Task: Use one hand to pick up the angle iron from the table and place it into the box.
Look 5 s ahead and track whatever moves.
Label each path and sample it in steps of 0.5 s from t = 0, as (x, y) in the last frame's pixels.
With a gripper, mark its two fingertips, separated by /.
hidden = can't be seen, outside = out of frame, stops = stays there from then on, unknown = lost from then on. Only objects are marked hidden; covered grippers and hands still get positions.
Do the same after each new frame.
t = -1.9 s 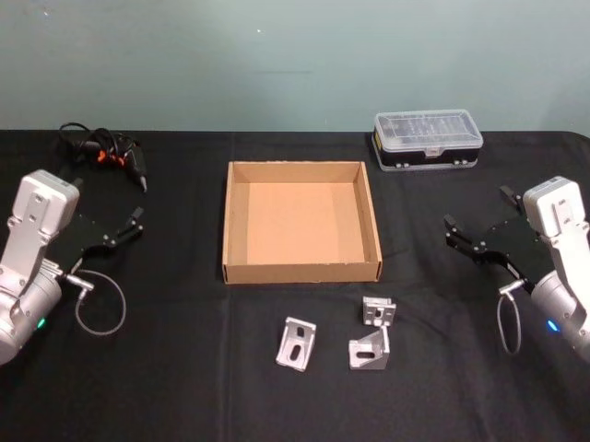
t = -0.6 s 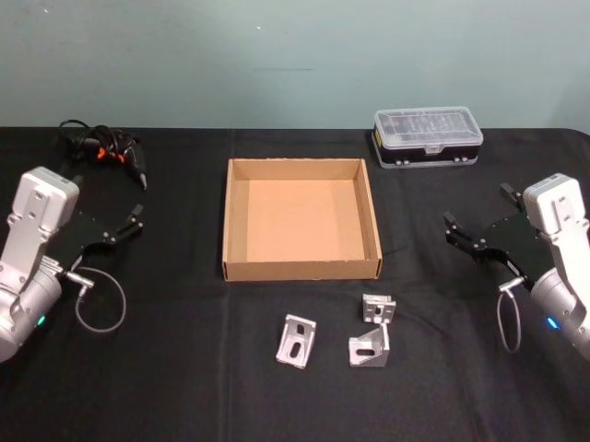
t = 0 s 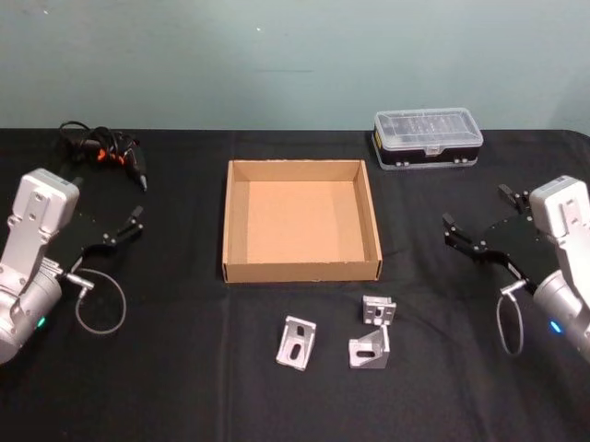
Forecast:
robot's right gripper: (449, 219)/(502, 191) (451, 240)/(502, 205) (448, 312)/(476, 252) (426, 348)/(441, 288) (405, 337)/(420, 282) (393, 336)/(408, 282) (388, 332)/(404, 279) (383, 330)/(400, 277) (383, 332)/(399, 279) (384, 323)/(396, 287) (390, 310)/(394, 299)

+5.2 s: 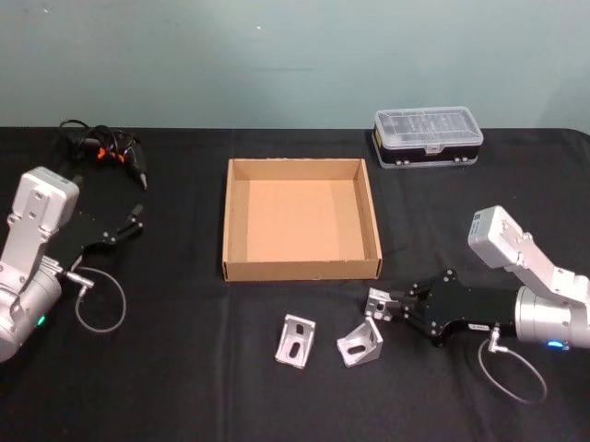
small silver angle bracket: (381, 305) (382, 295) (375, 249) (351, 208) (332, 200) (319, 200) (320, 207) (320, 212) (322, 220) stops
robot's right gripper: (392, 307)/(394, 301) (394, 303)/(395, 297) (395, 256)/(398, 250) (358, 205)/(361, 199) (341, 188)/(345, 184) (324, 194)/(327, 190) (325, 204)/(328, 200) (321, 206)/(330, 195) (313, 214)/(335, 186) (313, 215)/(342, 176) (326, 227)/(356, 182)

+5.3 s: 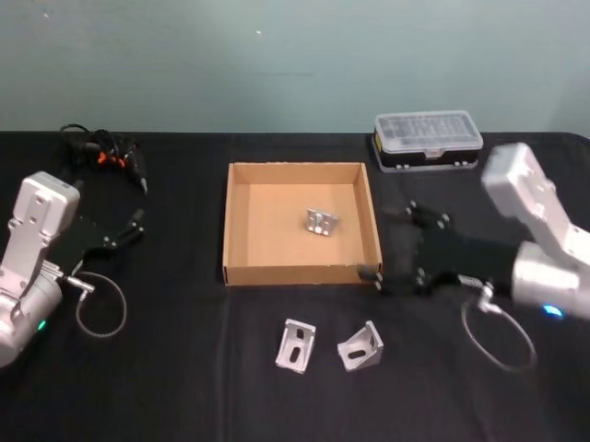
large silver angle bracket: (361, 346) (361, 346) (361, 346) (361, 346) (361, 346) (361, 346) (361, 346) (361, 343) (355, 323) (337, 274) (307, 220)
robot's right gripper: (362, 267)/(388, 213) (383, 351)/(390, 286) (379, 363)/(380, 300) (375, 363)/(375, 302) (369, 363)/(368, 303) (363, 364)/(362, 305) (362, 357)/(362, 311) (362, 346)/(362, 320) (361, 339)/(361, 313) (340, 275)/(345, 251) (301, 219)/(310, 199)

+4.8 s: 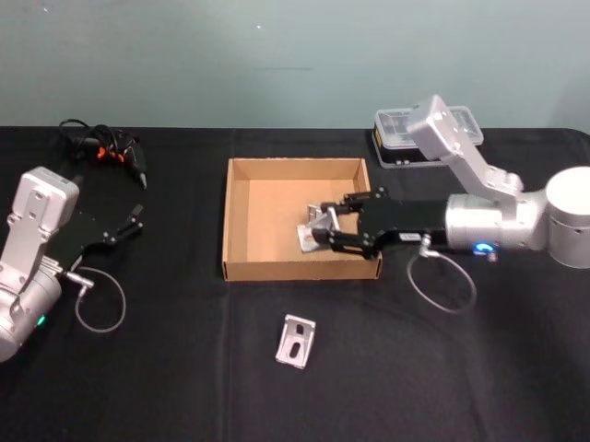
large silver angle bracket: (319, 231) (294, 208) (288, 208) (290, 220) (292, 227) stops
robot's right gripper: (317, 233)/(325, 212) (291, 210)/(301, 192) (284, 210)/(294, 193) (282, 212)/(295, 192) (277, 222)/(300, 185) (277, 221)/(301, 183) (282, 237)/(306, 195) (303, 277)/(328, 230) (304, 325)/(331, 275) (294, 341)/(322, 291) (291, 343)/(319, 294)

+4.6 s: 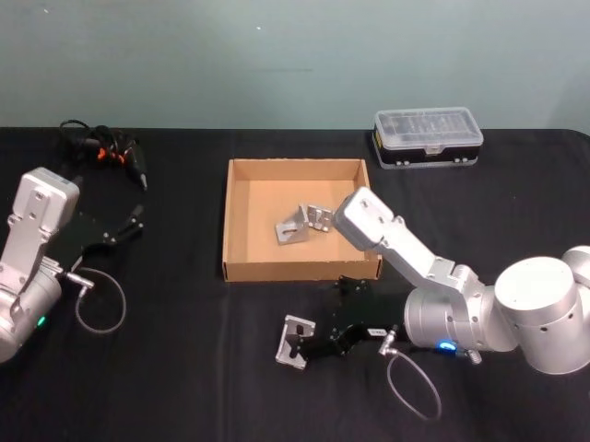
large silver angle bracket: (296, 343) (296, 343) (296, 343) (297, 340) (299, 334) (299, 320) (318, 243) (334, 207) (337, 185) (337, 183) (340, 189)
robot's right gripper: (294, 342)/(322, 293) (291, 343)/(318, 294) (291, 341)/(317, 294) (296, 330)/(311, 304) (304, 319)/(307, 314) (306, 305)/(308, 300) (328, 229)/(331, 225) (348, 179)/(352, 175) (347, 168)/(351, 165) (345, 168)/(349, 165) (350, 173)/(354, 170)

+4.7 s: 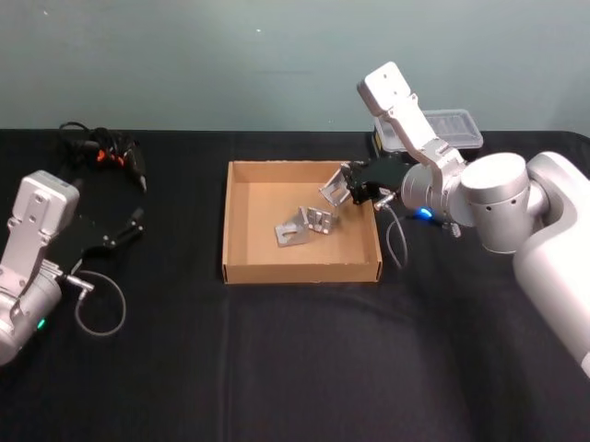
large silver angle bracket: (338, 186) (340, 191) (343, 197) stops
robot's right gripper: (348, 171)/(352, 169) (350, 172)/(354, 170) (345, 175)/(357, 166) (335, 183)/(365, 160) (331, 184)/(371, 154) (341, 187)/(383, 156) (368, 208)/(415, 180) (369, 232)/(415, 207) stops

